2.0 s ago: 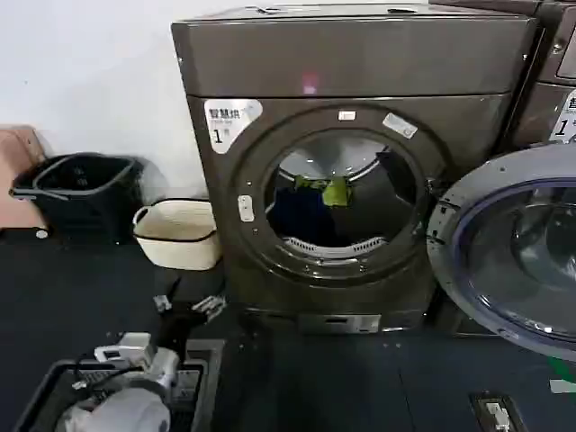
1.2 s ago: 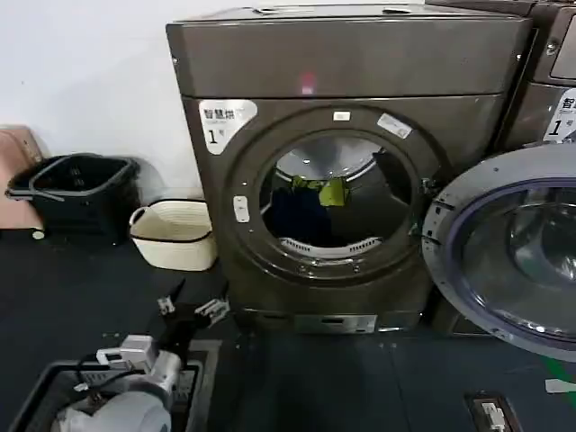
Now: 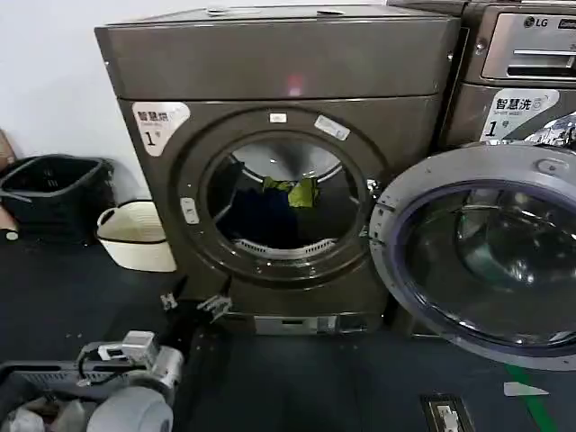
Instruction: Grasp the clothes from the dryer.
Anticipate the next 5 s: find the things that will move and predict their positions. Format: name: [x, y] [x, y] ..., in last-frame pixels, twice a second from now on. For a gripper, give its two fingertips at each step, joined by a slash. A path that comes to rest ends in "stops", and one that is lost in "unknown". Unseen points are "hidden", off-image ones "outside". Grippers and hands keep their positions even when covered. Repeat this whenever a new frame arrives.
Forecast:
dark blue garment: [261, 217] [252, 218] [241, 218] [238, 219] [237, 221] [236, 229] [231, 238] [237, 242] stops
robot's left gripper: [196, 268]/[230, 269] [196, 270]/[230, 271] [196, 270]/[230, 271] [196, 267]/[230, 268] [197, 267]/[231, 268] [196, 267]/[230, 268] [198, 250]/[231, 250] [213, 211]/[241, 211] [231, 189]/[256, 194] [265, 206]/[278, 226] [236, 237]/[236, 260]

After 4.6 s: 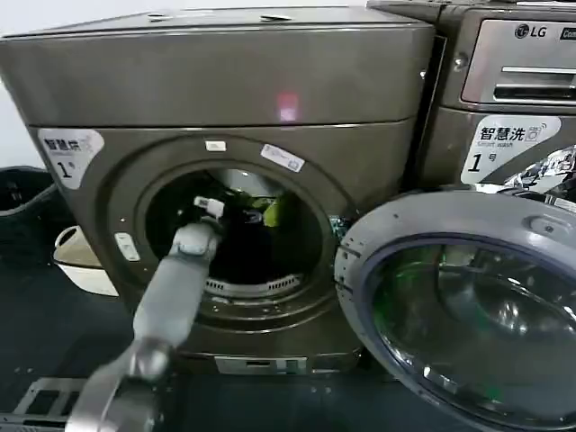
dark blue garment: [237, 242] [237, 242] [237, 242] [237, 242] [237, 242] [237, 242] [239, 241] [245, 238] [253, 233] [261, 228] [262, 226]
robot's left gripper: [264, 216]/[273, 237] [232, 240]/[230, 263] [225, 248]/[224, 271] [230, 249]/[230, 272] [232, 261]/[232, 262] [232, 260]/[232, 260] [245, 251]/[245, 251] [263, 220]/[263, 220] [258, 190]/[258, 190] [249, 172]/[249, 172] [243, 169]/[243, 169]

